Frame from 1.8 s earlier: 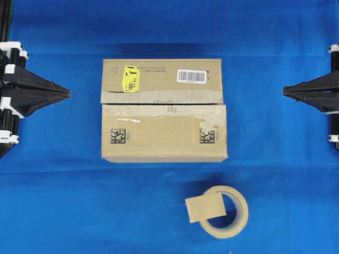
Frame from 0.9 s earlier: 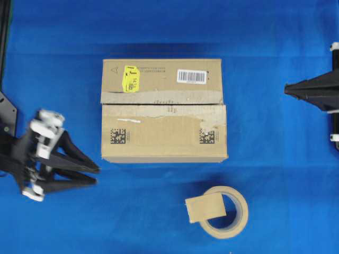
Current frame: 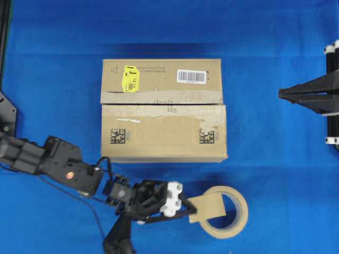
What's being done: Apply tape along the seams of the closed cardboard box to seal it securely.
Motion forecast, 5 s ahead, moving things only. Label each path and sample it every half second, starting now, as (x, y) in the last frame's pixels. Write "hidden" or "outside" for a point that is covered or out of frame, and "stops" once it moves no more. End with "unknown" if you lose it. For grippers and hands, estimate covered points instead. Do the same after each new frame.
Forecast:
piece of tan tape: (206, 207) (206, 207) (204, 206) (193, 174) (181, 142) (171, 116) (167, 111) (164, 107) (161, 103) stops
robot's left gripper: (182, 214) (189, 212) (186, 211) (181, 198) (156, 154) (154, 115) (152, 104) (147, 107) (143, 110) stops
robot's right gripper: (301, 95) (301, 102) (298, 103) (298, 103) (302, 98) (298, 101) (291, 105) (279, 100) (232, 98) (194, 93) (174, 97)

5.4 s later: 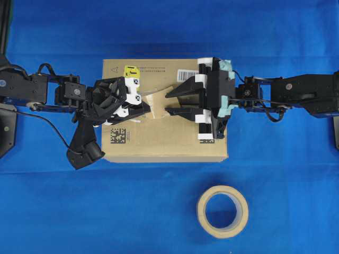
robot's left gripper: (142, 111) (143, 110) (143, 101) (143, 97) (137, 92) (130, 91) (130, 88) (141, 91) (152, 98) (137, 98) (128, 99)
robot's right gripper: (173, 102) (173, 103) (172, 103) (174, 103) (174, 103) (174, 103) (182, 89) (173, 79) (158, 88) (170, 98) (184, 97)

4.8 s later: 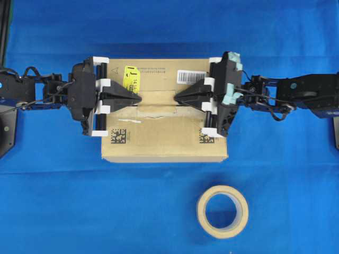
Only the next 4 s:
robot's left gripper: (127, 100) (145, 109) (147, 113) (137, 111) (127, 112) (126, 116) (81, 111) (59, 115) (58, 115)
robot's right gripper: (184, 99) (174, 90) (154, 98) (165, 113) (183, 115) (203, 104) (259, 103) (276, 111) (275, 111)

